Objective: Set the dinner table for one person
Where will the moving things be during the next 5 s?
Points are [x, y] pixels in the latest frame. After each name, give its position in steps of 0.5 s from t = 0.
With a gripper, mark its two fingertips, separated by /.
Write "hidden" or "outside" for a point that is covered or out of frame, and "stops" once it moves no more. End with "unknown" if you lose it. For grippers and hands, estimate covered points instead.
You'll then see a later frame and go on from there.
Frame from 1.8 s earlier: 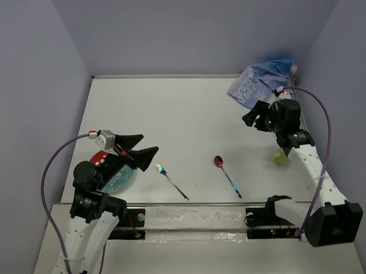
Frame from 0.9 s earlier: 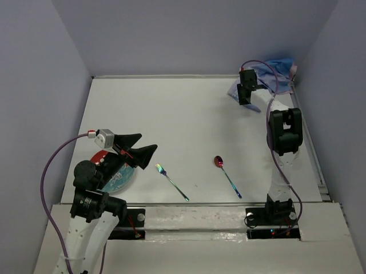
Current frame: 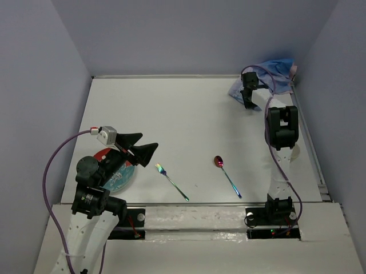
blue Elsa placemat cloth: [263, 82] [242, 95] [220, 93] [203, 87] [213, 115] [219, 112] [219, 112] [219, 112] [220, 113] [221, 113] [208, 109]
robot's left gripper: [142, 133]/[157, 142] [139, 132]/[154, 138] [145, 135]/[156, 135] [141, 131]/[153, 129] [154, 139]/[164, 134] [176, 158]/[187, 157] [189, 151]/[201, 151] [194, 152]/[203, 152] [194, 150]/[194, 150] [177, 128]/[177, 128] [153, 88]/[153, 88]
robot's right gripper: [254, 107]/[254, 107] [220, 81]/[220, 81] [218, 41]/[218, 41] [214, 31]/[214, 31] [241, 65]/[241, 65] [242, 64]/[242, 64] [239, 68]/[239, 68] [236, 70]/[236, 70] [237, 73]/[237, 73] [242, 77]/[242, 77] [246, 64]/[246, 64]

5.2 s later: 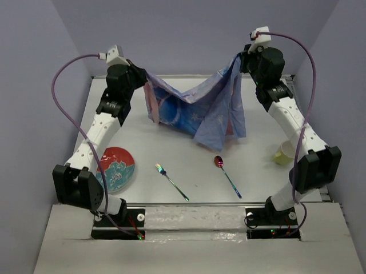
blue Elsa placemat cloth: [200, 107] [186, 55] [191, 110] [191, 113] [191, 113] [191, 113] [197, 117] [198, 119] [198, 119] [198, 120] [198, 123]
robot's left gripper: [144, 70]/[144, 70] [116, 46]/[116, 46] [137, 139]/[143, 133] [132, 140]/[140, 134] [147, 148]/[158, 145] [147, 148]/[157, 146] [144, 149]/[157, 146] [143, 151]/[155, 147] [143, 152]/[153, 148] [148, 150]/[148, 150] [147, 152]/[147, 152]
robot's right gripper: [242, 52]/[242, 52] [259, 31]/[259, 31] [247, 125]/[253, 126] [248, 125]/[254, 127] [249, 133]/[254, 135] [251, 133]/[251, 133] [256, 143]/[256, 143] [255, 148]/[255, 148] [255, 145]/[255, 145] [254, 146]/[254, 146] [254, 149]/[254, 149]

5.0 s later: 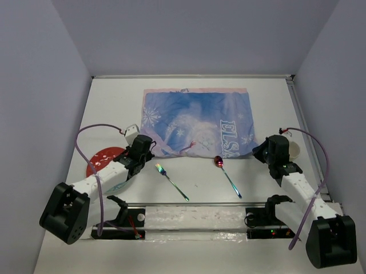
red and teal plate: [111, 170] [111, 170] [111, 170] [111, 170] [111, 170] [112, 170] [128, 163] [184, 118] [194, 119] [194, 123] [195, 125]
robot's left gripper: [147, 151]/[147, 151] [141, 159]/[153, 154] [142, 135]/[160, 130] [117, 118]/[136, 116] [111, 123]/[131, 121] [111, 123]/[132, 122] [100, 125]/[121, 119] [104, 123]/[125, 118] [109, 122]/[130, 118] stops
robot's right gripper: [254, 149]/[254, 149] [253, 150]/[256, 153] [236, 142]/[240, 144] [166, 147]/[172, 146] [136, 167]/[142, 168] [129, 171]/[129, 171] [145, 165]/[145, 165] [208, 111]/[208, 111] [209, 126]/[209, 126] [208, 125]/[209, 126] [213, 119]/[222, 124]

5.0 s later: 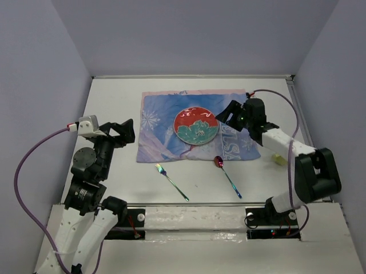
yellow-green mug: [287, 153] [287, 153] [285, 148] [280, 134] [276, 120] [251, 102] [244, 94] [243, 94] [244, 94] stops
robot's left gripper: [110, 122]/[131, 119] [132, 124]/[151, 129] [139, 132]/[156, 143] [138, 134]/[154, 145] [138, 133]/[155, 143] [131, 127]/[151, 131] [128, 125]/[147, 126] stops
robot's right gripper: [216, 117]/[225, 122] [275, 123]/[285, 130] [281, 138]/[289, 144] [285, 143]/[285, 143] [274, 112]/[274, 112] [244, 94]/[244, 94] [238, 88]/[238, 88] [236, 89]/[241, 87] [237, 85]/[243, 83] [239, 81]/[239, 81] [235, 79]/[244, 77]

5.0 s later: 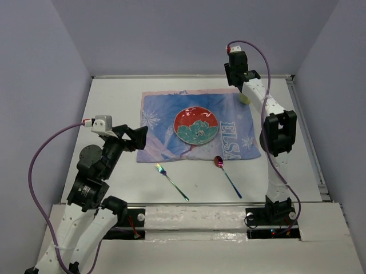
yellow-green mug: [246, 92] [247, 92] [246, 92] [250, 91] [242, 95] [240, 95] stops
robot's right gripper: [235, 79]/[243, 77] [241, 83]/[245, 82] [240, 88]/[240, 88] [243, 86]/[243, 86] [236, 91]/[236, 91] [233, 91]/[233, 91] [231, 89]/[231, 89] [229, 90]/[236, 88] [218, 84]/[233, 82] [173, 172]/[178, 168] [169, 184]/[174, 180]

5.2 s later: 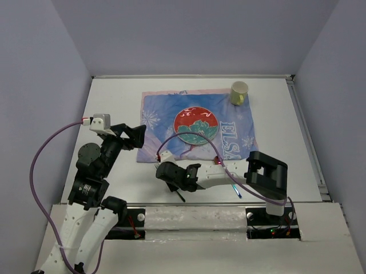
iridescent fork: [170, 182] [160, 155] [166, 128] [165, 129] stops
iridescent spoon: [227, 176] [227, 176] [227, 176] [227, 176] [227, 176] [227, 176] [227, 176] [226, 170] [227, 142] [226, 118] [225, 119]
robot's right gripper: [170, 182]/[170, 182] [160, 154]/[160, 154] [166, 126]/[166, 126] [162, 129]/[165, 129] [162, 124]/[167, 124] [213, 170]/[223, 169] [223, 178]/[230, 178] [225, 177]/[225, 177] [228, 131]/[228, 131] [227, 119]/[227, 119] [226, 122]/[226, 122]

